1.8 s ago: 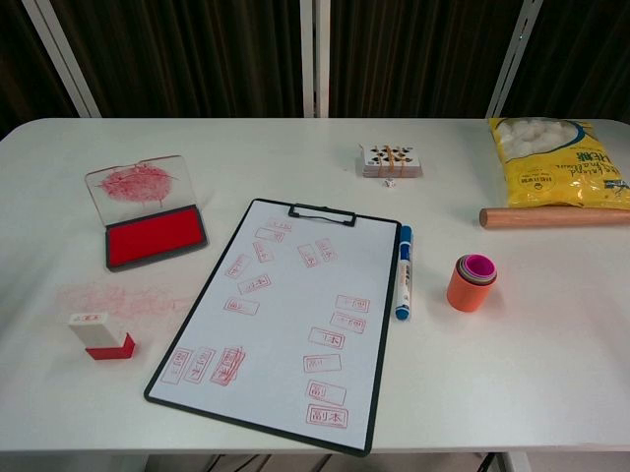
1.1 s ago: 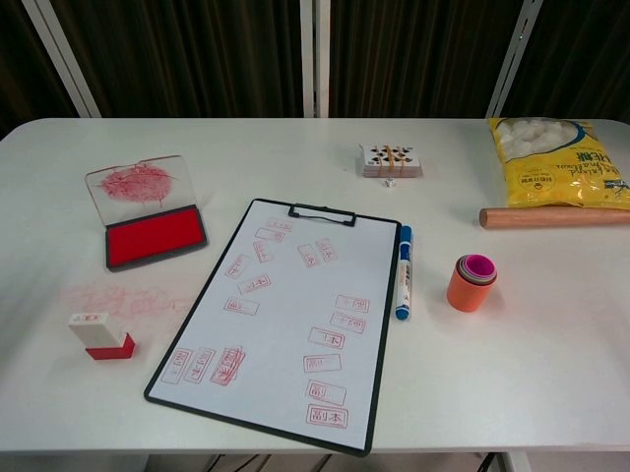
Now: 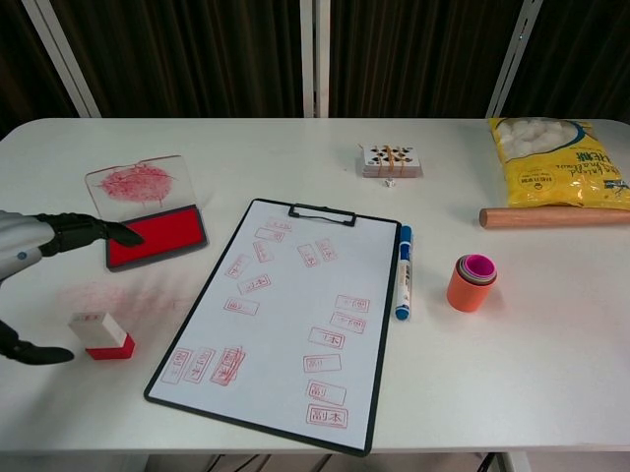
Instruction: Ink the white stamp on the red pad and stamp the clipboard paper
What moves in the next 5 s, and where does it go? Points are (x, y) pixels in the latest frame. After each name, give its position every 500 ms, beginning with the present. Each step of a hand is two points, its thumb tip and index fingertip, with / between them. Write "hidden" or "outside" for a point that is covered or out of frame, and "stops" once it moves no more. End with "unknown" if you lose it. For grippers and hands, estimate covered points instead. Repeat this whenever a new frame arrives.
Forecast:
white stamp with red base: (102, 335) (103, 333) (103, 330) (103, 328) (103, 328) (103, 328) (103, 326) (102, 320) (99, 311) (121, 262) (145, 228)
silver and black robot hand: (72, 356)/(142, 240) (98, 339)/(159, 232) (94, 337)/(152, 240) (88, 340)/(137, 262) (84, 345)/(119, 293) (92, 340)/(115, 304) (101, 334)/(115, 311) (101, 327)/(110, 311) (102, 318)/(108, 301) (124, 265)/(128, 248) (149, 230)/(152, 215)

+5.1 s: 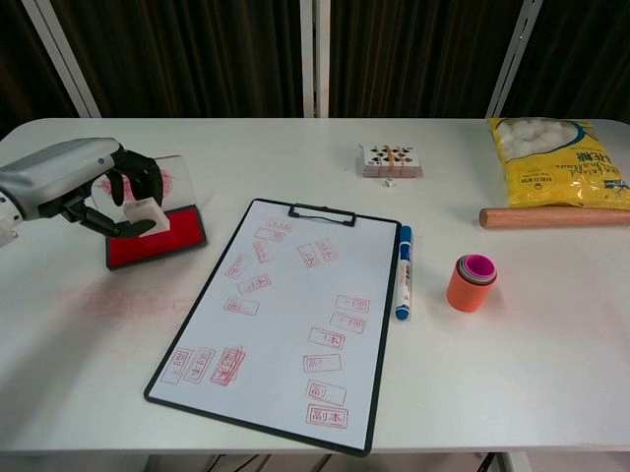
white stamp with red base: (150, 221) (144, 219) (144, 223) (144, 219) (178, 218) (244, 252) (276, 281) (279, 285) (272, 284) (262, 240) (113, 229)
silver and black robot hand: (155, 223)/(156, 208) (149, 221)/(151, 207) (150, 227)/(151, 212) (150, 221)/(151, 207) (183, 219)/(186, 203) (251, 256)/(254, 237) (282, 286)/(285, 267) (285, 290)/(288, 272) (278, 292)/(281, 271) (270, 246)/(271, 223) (120, 234)/(121, 213)

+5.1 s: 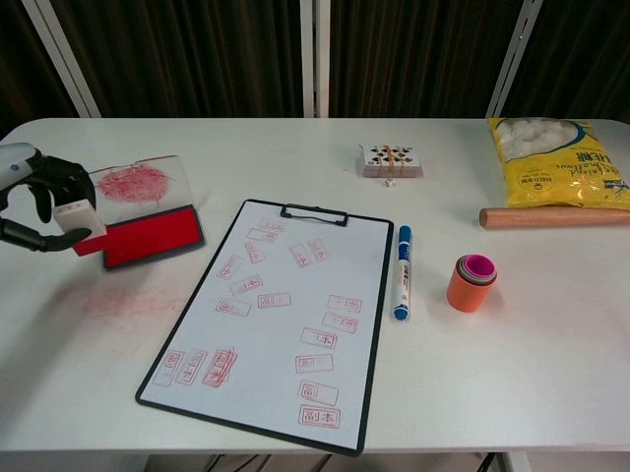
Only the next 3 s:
white stamp with red base: (83, 227) (68, 263) (76, 277) stops
silver and black robot hand: (91, 232)/(91, 211) (75, 266)/(75, 246) (82, 281)/(83, 262) (80, 285)/(84, 264) (75, 288)/(85, 259) (68, 280)/(79, 244) outside

